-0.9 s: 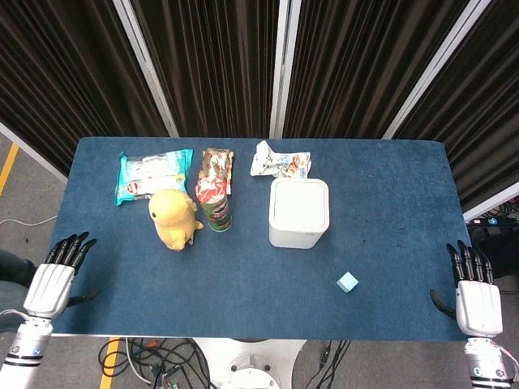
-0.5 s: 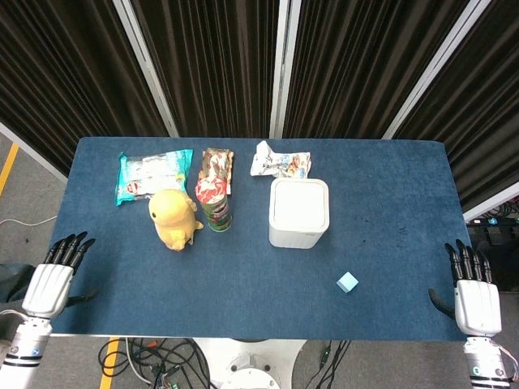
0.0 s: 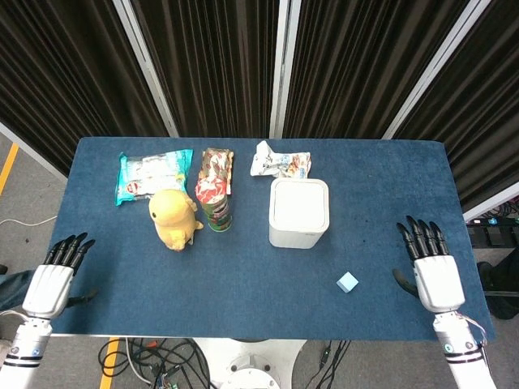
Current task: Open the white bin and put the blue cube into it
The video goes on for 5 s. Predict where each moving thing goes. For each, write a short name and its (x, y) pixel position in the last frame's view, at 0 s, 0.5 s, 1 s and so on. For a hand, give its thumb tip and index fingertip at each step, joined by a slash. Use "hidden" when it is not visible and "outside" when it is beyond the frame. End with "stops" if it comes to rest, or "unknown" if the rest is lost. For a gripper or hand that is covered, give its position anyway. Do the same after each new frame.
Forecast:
light blue cube: (347, 282) (347, 282) (347, 282) (347, 282) (347, 282) (347, 282) (347, 282) (349, 284) (348, 249) (318, 210) (297, 220)
right robot hand: (394, 270)/(397, 223) (325, 255)/(307, 212) (309, 253)/(289, 211) (310, 254)/(290, 212) (350, 282)/(338, 240) (372, 300)/(359, 256) (362, 295)/(346, 258) (356, 293)/(346, 271) (354, 260)/(346, 236) (332, 218)/(323, 187) (332, 216)/(322, 166)

